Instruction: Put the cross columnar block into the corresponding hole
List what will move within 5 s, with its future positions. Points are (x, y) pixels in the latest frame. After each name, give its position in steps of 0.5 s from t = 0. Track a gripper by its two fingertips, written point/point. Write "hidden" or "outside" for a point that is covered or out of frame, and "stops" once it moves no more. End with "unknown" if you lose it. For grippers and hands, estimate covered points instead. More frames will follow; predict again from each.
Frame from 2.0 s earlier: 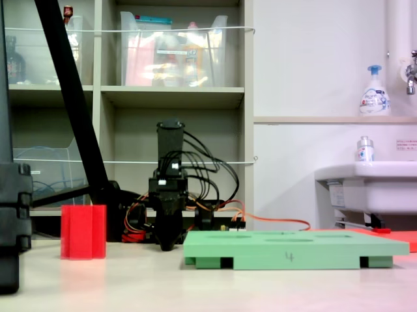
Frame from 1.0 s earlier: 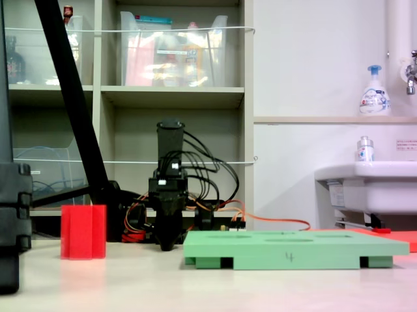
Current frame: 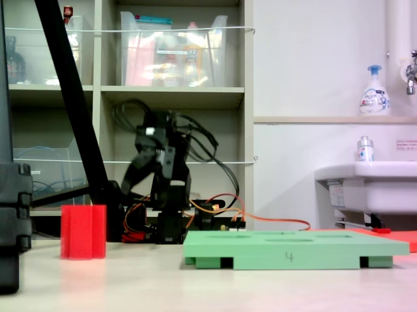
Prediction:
red cross-shaped block: (83, 232) (83, 232) (83, 232) (84, 232) (89, 230) (93, 229) (110, 218) (179, 194) (247, 190) (264, 201) (270, 206)
black robot gripper: (124, 193)/(158, 207) (77, 156)/(139, 186) (54, 171)/(125, 202) (47, 190)/(119, 220) (57, 200)/(119, 221) (66, 209)/(120, 221) (91, 202)/(143, 209) (159, 181)/(208, 186) (225, 180)/(272, 181) (243, 189)/(289, 193) (250, 194)/(296, 198)

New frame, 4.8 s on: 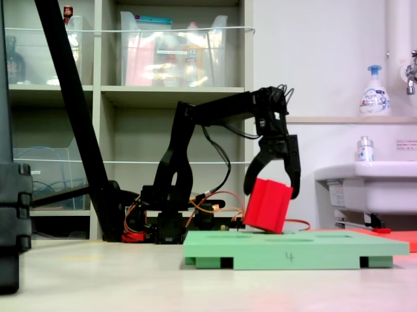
red cross-shaped block: (268, 205) (274, 207) (278, 212) (279, 219) (277, 223) (275, 227) stops
black robot gripper: (248, 193)/(293, 198) (253, 195)/(299, 199) (257, 200)/(303, 204) (258, 200)/(301, 204) (256, 168)/(283, 171) (254, 136)/(265, 137) (201, 92)/(204, 90) (160, 209)/(162, 211) (161, 232)/(162, 233) (161, 248)/(162, 250) (161, 248)/(162, 250)

